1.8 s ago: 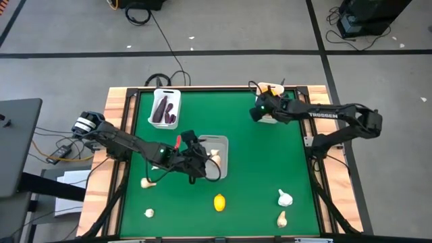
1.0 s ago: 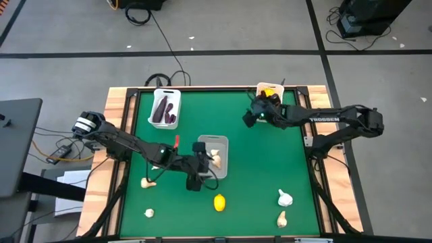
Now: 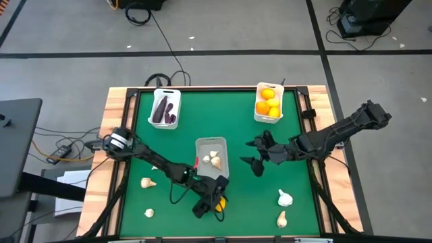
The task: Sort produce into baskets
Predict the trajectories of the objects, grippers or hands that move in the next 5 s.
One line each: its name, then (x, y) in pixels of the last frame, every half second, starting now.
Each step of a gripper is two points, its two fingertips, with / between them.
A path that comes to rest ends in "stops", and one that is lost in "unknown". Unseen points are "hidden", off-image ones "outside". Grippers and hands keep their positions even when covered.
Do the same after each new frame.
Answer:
yellow lemon: (219, 202) (220, 202) (220, 201) (228, 184) (232, 172) (238, 159) (260, 123) (262, 119) (265, 114) stops
grey plastic basket: (212, 159) (214, 152) (217, 145) (217, 145) (217, 145) (217, 145) (217, 145) (217, 145) (217, 145) (217, 147) (218, 150)
robot's left gripper: (228, 202)/(220, 212) (224, 197)/(216, 207) (225, 196)/(218, 205) (231, 178)/(229, 188) (235, 167)/(234, 177) (229, 161)/(230, 174) (215, 156)/(217, 172) (224, 161)/(227, 178) (217, 161)/(220, 176) (226, 169)/(228, 185) (197, 158)/(200, 173)
robot's right gripper: (240, 158)/(246, 144) (242, 164)/(247, 149) (243, 165)/(248, 150) (239, 179)/(245, 165) (229, 178)/(234, 166) (234, 165)/(238, 158) (260, 121)/(267, 116) (262, 110)/(278, 103) (255, 126)/(267, 117) (249, 142)/(259, 131) (250, 151)/(259, 139)

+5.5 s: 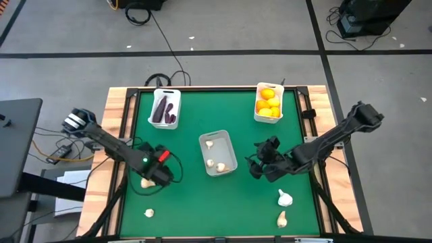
small white garlic: hidden hidden hidden (202, 170) (211, 170) (214, 169) (219, 158) (218, 150) stops
tan garlic bulb: (147, 183) (147, 183) (147, 183) (147, 183) (147, 183) (147, 183) (147, 183) (147, 183) hidden hidden (178, 169)
robot's left gripper: (158, 156)/(166, 166) (155, 161)/(161, 170) (163, 162)/(167, 167) (203, 165)/(203, 173) (214, 165)/(214, 172) (216, 167)/(216, 175) (206, 162)/(206, 172) (165, 177)/(167, 186) (148, 180)/(150, 190) (143, 177)/(144, 186) (166, 170)/(167, 175)
robot's right gripper: (245, 158)/(254, 145) (244, 155)/(253, 142) (241, 156)/(250, 144) (217, 179)/(220, 164) (215, 175)/(215, 164) (214, 174)/(214, 167) (216, 165)/(216, 163) (219, 153)/(222, 147) (218, 157)/(223, 147) (218, 158)/(222, 148) (214, 165)/(217, 156)

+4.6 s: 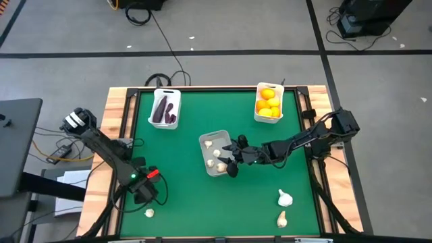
tan garlic bulb: hidden (178, 169) (200, 155) (211, 156) (212, 157) (214, 156) (218, 156) stops
small white garlic: (149, 213) (149, 213) (149, 213) (149, 213) (149, 213) (149, 213) (149, 213) (149, 213) (149, 213) (149, 211) (170, 194)
robot's left gripper: (143, 178)/(144, 185) (174, 167)/(175, 173) (198, 153)/(201, 159) (209, 152)/(211, 159) (210, 156)/(212, 163) (208, 153)/(210, 159) (205, 153)/(209, 166) (163, 196)/(164, 208) (151, 207)/(152, 219) (148, 209)/(149, 218) (168, 193)/(169, 200)
robot's right gripper: (218, 158)/(222, 148) (214, 166)/(216, 156) (214, 170)/(215, 159) (213, 160)/(214, 153) (213, 157)/(214, 154) (216, 148)/(216, 147) (216, 150)/(217, 148) (217, 151)/(217, 150) (218, 152)/(218, 151) (217, 153)/(218, 152) (216, 160)/(216, 158)

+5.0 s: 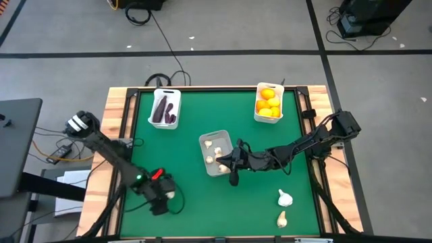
small white garlic: (170, 194) (199, 171) (209, 158) (210, 154) (211, 153) (215, 154) stops
robot's left gripper: (168, 193)/(169, 200) (199, 168)/(199, 175) (207, 146)/(209, 153) (202, 137)/(206, 148) (196, 140)/(200, 152) (205, 131)/(209, 143) (205, 131)/(209, 143) (207, 144)/(211, 157) (209, 148)/(212, 160) stops
robot's right gripper: (216, 160)/(216, 158) (225, 163)/(225, 162) (241, 164)/(241, 163) (263, 166)/(266, 161) (279, 174)/(282, 169) (285, 182)/(289, 177) (289, 193)/(292, 189) (293, 206)/(295, 200) (286, 205)/(287, 199) (282, 206)/(284, 200) (284, 197)/(285, 191)

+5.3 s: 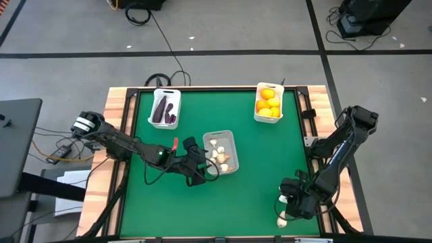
large white garlic: (285, 196) (275, 189) (265, 181) (251, 174) (235, 166) (229, 162) stops
slender cream garlic: (281, 220) (281, 220) (281, 220) (281, 220) (281, 220) (281, 220) (281, 220) (281, 220) (281, 219) (281, 218) (271, 215)
robot's right gripper: (287, 200)/(289, 192) (279, 204)/(282, 191) (266, 189)/(269, 181) (250, 175)/(253, 166) (230, 168)/(233, 155) (237, 185)/(238, 169) (269, 215)/(271, 199) (281, 229)/(285, 214) (282, 227)/(286, 214) (281, 225)/(285, 215) (273, 219)/(273, 219)

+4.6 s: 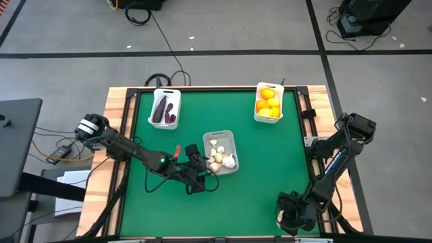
slender cream garlic: (281, 217) (269, 214) (238, 188) (223, 167) (223, 167) (222, 163) stops
robot's left gripper: (210, 159)/(212, 172) (210, 159)/(213, 172) (209, 159)/(213, 172) (197, 149)/(203, 161) (206, 150)/(208, 162) (199, 128)/(202, 140) (189, 120)/(190, 124) (182, 121)/(182, 121) (173, 121)/(173, 121) (164, 123)/(164, 123) (164, 125)/(164, 125)
robot's right gripper: (281, 224)/(284, 216) (268, 216)/(268, 215) (239, 191)/(239, 191) (227, 159)/(229, 152) (233, 146)/(236, 137) (244, 121)/(248, 113) (247, 115)/(247, 114) (251, 118)/(251, 118) (258, 118)/(258, 118) (265, 124)/(265, 124) (270, 124)/(270, 124)

